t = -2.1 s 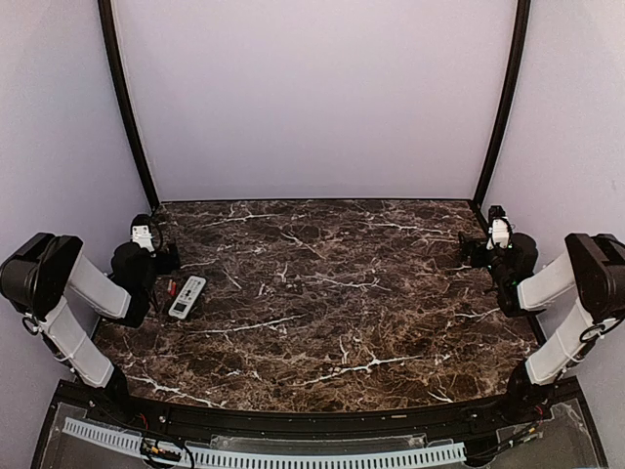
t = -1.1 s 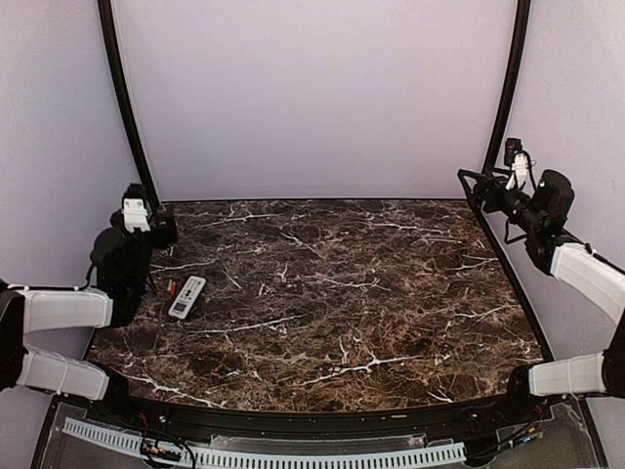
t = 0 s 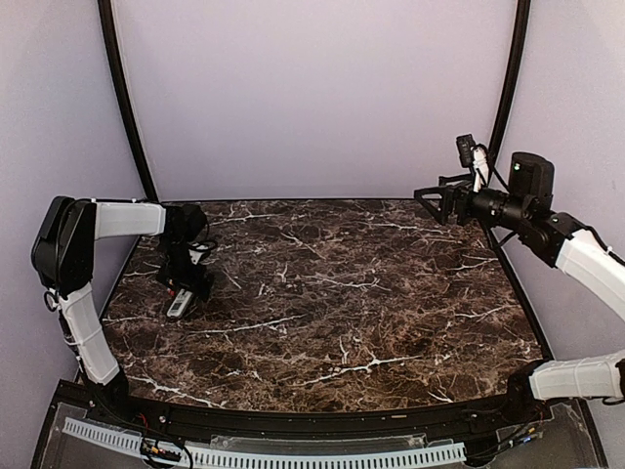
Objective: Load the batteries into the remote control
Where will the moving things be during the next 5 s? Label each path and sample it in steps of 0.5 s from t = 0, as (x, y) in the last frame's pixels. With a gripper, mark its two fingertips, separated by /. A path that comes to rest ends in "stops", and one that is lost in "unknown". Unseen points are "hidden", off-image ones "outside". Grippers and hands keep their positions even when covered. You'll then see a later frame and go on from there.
white remote control: (185, 297) (188, 299) (190, 301) (214, 286) (248, 291) (279, 319) (286, 329) (286, 334) (286, 335) (293, 308) (303, 262)
robot's left gripper: (176, 289)/(207, 300) (183, 292)/(211, 298) (188, 298)/(206, 302) (201, 297)/(215, 300) (262, 258)/(269, 267) (296, 313)/(296, 330) (300, 323)/(297, 341) (299, 327)/(296, 345) (300, 330)/(296, 348) (288, 282)/(286, 328) (269, 255)/(279, 302)
robot's right gripper: (415, 194)/(438, 183) (415, 200)/(438, 188) (417, 199)/(440, 186) (422, 198)/(443, 182) (387, 274)/(380, 204) (339, 330)/(311, 281) (324, 339)/(298, 305) (311, 333)/(297, 315) (310, 333)/(301, 320) (318, 311)/(313, 298) (331, 265)/(329, 257)

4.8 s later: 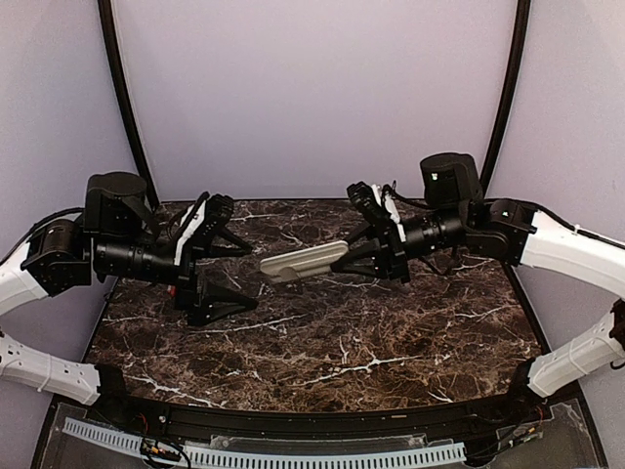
white remote control: (305, 262) (301, 261) (302, 262) (305, 257) (303, 248) stops
small grey battery cover: (315, 269) (314, 268) (313, 268) (316, 263) (315, 247) (314, 234) (317, 232) (321, 234) (321, 234) stops
robot's left gripper: (254, 252)/(259, 304) (285, 268)/(292, 296) (291, 270)/(295, 288) (293, 281)/(294, 290) (301, 286)/(305, 291) (302, 259)/(307, 263) (307, 260)/(312, 263) (312, 263)/(317, 266) stops
robot's right gripper: (332, 268)/(330, 258) (330, 263)/(329, 256) (330, 267)/(328, 260) (330, 262)/(327, 255) (353, 258)/(358, 210) (317, 274)/(325, 228) (316, 254)/(329, 208) (316, 252)/(330, 211) (316, 250)/(329, 216) (317, 251)/(329, 219) (320, 241)/(326, 224)

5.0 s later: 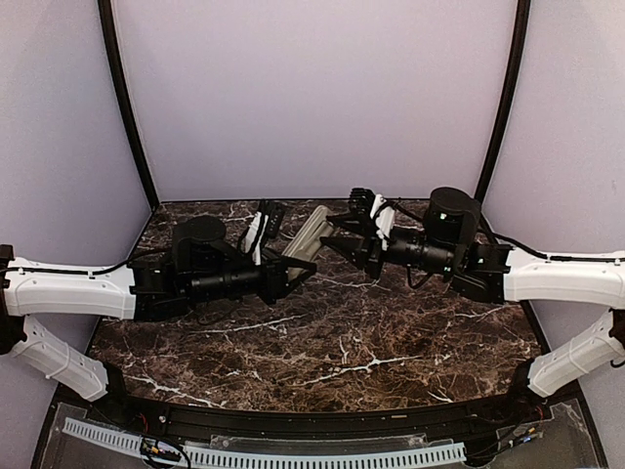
white remote control: (305, 243) (303, 245) (298, 261) (292, 288) (293, 296) (295, 290) (301, 289) (301, 293) (304, 296) (312, 330) (326, 368)
small grey battery cover: (317, 237) (315, 239) (311, 256) (309, 291) (320, 319) (322, 325) (322, 325) hidden hidden hidden (322, 325)
robot's left gripper: (310, 265)/(315, 268) (308, 266)/(314, 269) (302, 273)/(308, 276) (285, 306)/(291, 311) (288, 304)/(293, 309) (288, 292)/(294, 297) (295, 299)/(300, 304) (291, 313)/(295, 318) (289, 317)/(294, 322) (249, 265)/(278, 281) (200, 257)/(235, 259)
robot's right gripper: (320, 241)/(326, 224) (324, 230)/(325, 225) (320, 236)/(320, 235) (314, 288)/(315, 286) (315, 321)/(316, 317) (319, 311)/(322, 291) (312, 319)/(305, 266) (307, 307)/(298, 278) (306, 305)/(299, 283) (324, 343)/(319, 319) (336, 384)/(335, 364)

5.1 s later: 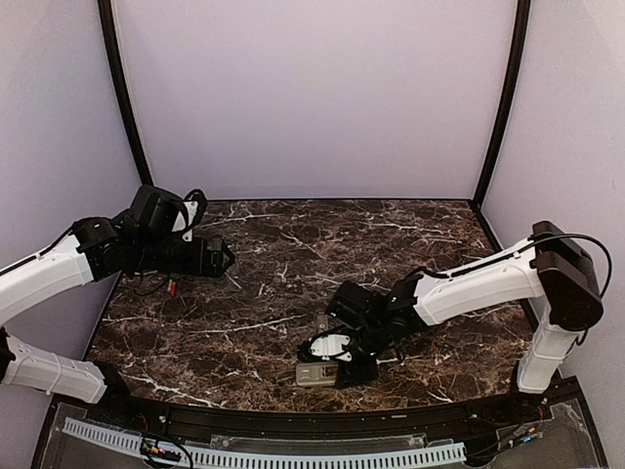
gold and white battery: (170, 285) (170, 285) (170, 285) (170, 285) (170, 285) (170, 285) (168, 286) (167, 285) (168, 276) (191, 244) (270, 210)
robot's left gripper: (199, 257)/(234, 258) (195, 257)/(230, 257) (183, 254)/(219, 250) (151, 261)/(168, 253) (158, 273)/(168, 269) (161, 278)/(168, 275) (162, 283)/(169, 281) (164, 288)/(170, 286) (165, 286)/(168, 285) (176, 223)/(178, 222) (268, 207)/(270, 206)
robot's right gripper: (337, 386)/(336, 367) (331, 388)/(331, 361) (324, 357)/(326, 328) (336, 289)/(343, 273) (335, 290)/(341, 275) (334, 292)/(341, 277) (334, 292)/(340, 278) (334, 293)/(340, 278) (334, 293)/(340, 278) (331, 276)/(339, 260) (283, 233)/(294, 216)

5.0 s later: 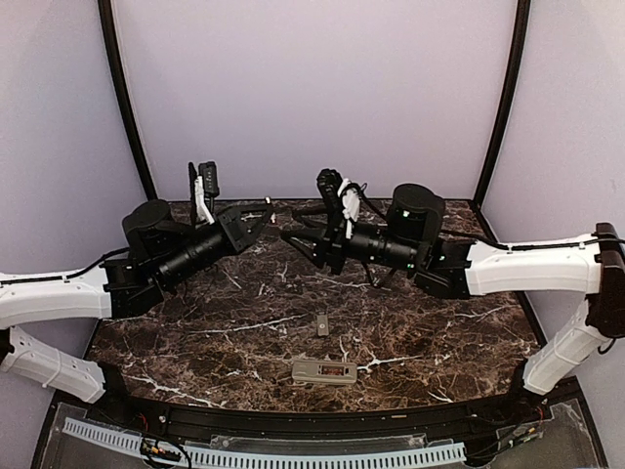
gold and white battery: (270, 210) (282, 191) (285, 190) (286, 190) (286, 192) (298, 208) (319, 259) (325, 287) (321, 294) stops
robot's left gripper: (268, 207)/(270, 206) (284, 188)/(285, 188) (284, 190)/(286, 190) (285, 193)/(287, 193) (288, 193)/(290, 193) (267, 206)/(294, 213) (272, 252)/(288, 286) (314, 280)/(314, 312) (319, 279)/(320, 299) (317, 290)/(317, 295) (315, 289)/(316, 293)
robot's right gripper: (283, 233)/(294, 216) (276, 212)/(286, 201) (279, 211)/(290, 201) (282, 207)/(291, 200) (288, 203)/(290, 201) (308, 205)/(309, 203) (336, 280)/(336, 279) (335, 296)/(335, 295) (331, 303)/(332, 301) (330, 302)/(330, 300) (332, 310)/(334, 293)

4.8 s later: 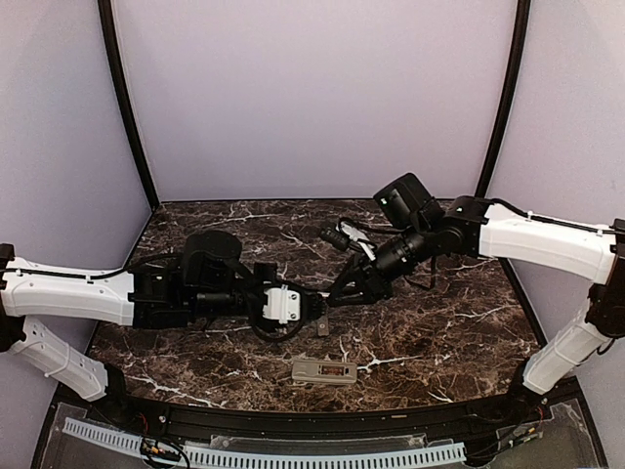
gold and white battery: (318, 294) (317, 289) (320, 293) (321, 294) (327, 298) (346, 315) (357, 326) (358, 326) (356, 334) (348, 353) (343, 355)
robot's left gripper: (317, 292)/(317, 295) (312, 288)/(313, 292) (318, 294)/(319, 298) (319, 295)/(319, 299) (318, 288)/(321, 307) (314, 329)/(312, 368) (315, 354)/(313, 383) (313, 356)/(315, 376) (314, 348)/(322, 374) (311, 356)/(318, 380) (313, 359)/(319, 379)
robot's right gripper: (328, 304)/(330, 297) (341, 300)/(344, 286) (331, 294)/(334, 290) (329, 292)/(331, 291) (329, 296)/(329, 295) (355, 315)/(356, 315) (362, 324)/(363, 324) (363, 324)/(364, 324) (360, 332)/(361, 331) (351, 353)/(352, 353) (345, 355)/(346, 355)

